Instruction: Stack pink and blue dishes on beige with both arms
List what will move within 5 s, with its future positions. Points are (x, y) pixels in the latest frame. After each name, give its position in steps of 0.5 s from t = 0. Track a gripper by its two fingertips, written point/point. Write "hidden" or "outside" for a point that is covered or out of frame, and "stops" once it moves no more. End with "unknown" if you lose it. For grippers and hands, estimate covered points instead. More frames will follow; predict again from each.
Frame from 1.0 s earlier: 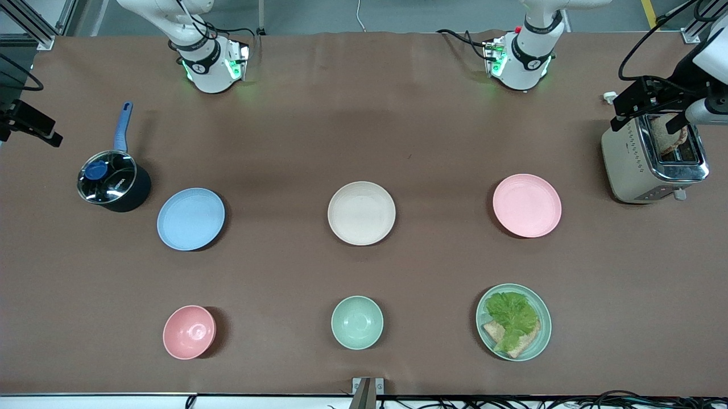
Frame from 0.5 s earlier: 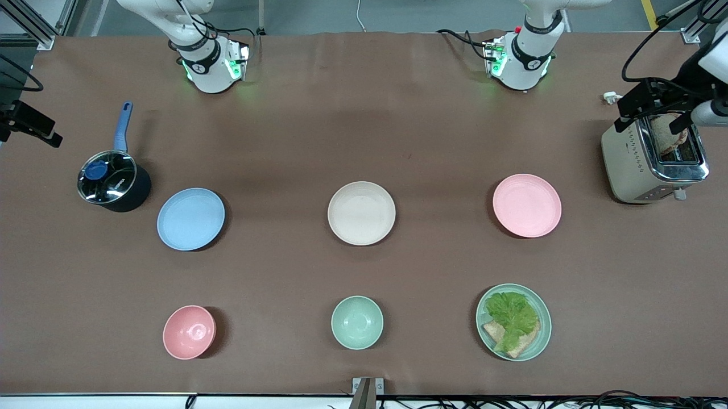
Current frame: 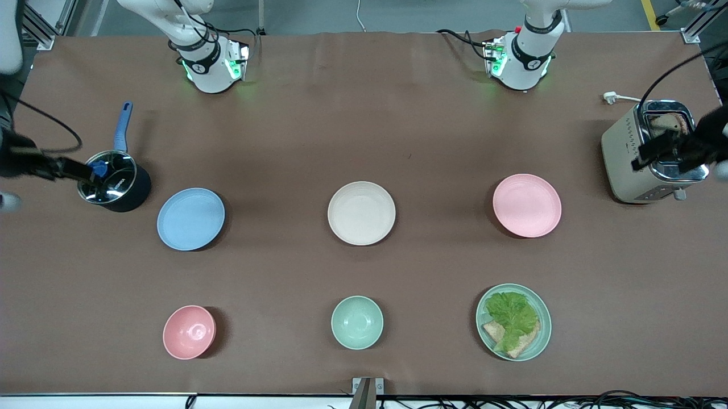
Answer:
pink plate: (527, 206) (527, 206) (527, 206) (527, 206) (523, 203) (459, 192) (409, 195) (379, 206) (362, 212) stops
blue plate: (191, 218) (191, 218) (191, 218) (191, 218) (190, 220) (173, 222) (195, 223) (237, 224) (281, 218) (326, 209) (355, 208)
robot's left gripper: (633, 170)/(675, 172) (581, 212)/(613, 219) (553, 213)/(577, 219) (547, 212)/(558, 214) (557, 211)/(558, 212) (500, 200)/(502, 201) (411, 204)/(413, 204) (390, 210)/(396, 210) (383, 223)/(409, 221) (463, 215)/(498, 211) (576, 186)/(619, 187)
robot's right gripper: (59, 179)/(99, 183) (116, 218)/(146, 218) (140, 227)/(164, 223) (159, 221)/(174, 218) (169, 217)/(171, 217) (142, 220)/(144, 220) (159, 216)/(161, 216) (217, 218)/(219, 219) (247, 210)/(250, 210) (297, 201)/(299, 202) (327, 199)/(329, 200)

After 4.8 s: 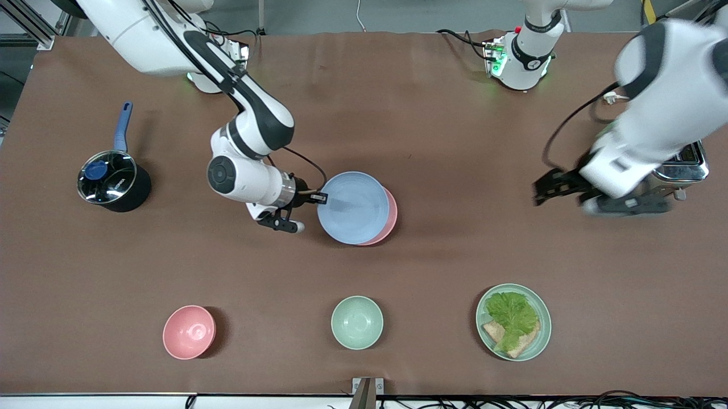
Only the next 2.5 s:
robot's left gripper: (538, 202)/(578, 202) (619, 145)/(666, 145) (643, 139)/(696, 138) (649, 140)/(701, 139) (634, 139)/(686, 140) (628, 138)/(680, 139)
robot's right gripper: (323, 199)/(325, 200) (328, 198)/(331, 199) (302, 201)/(322, 203) (185, 198)/(221, 206) (52, 171)/(92, 184) (11, 146)/(57, 154)

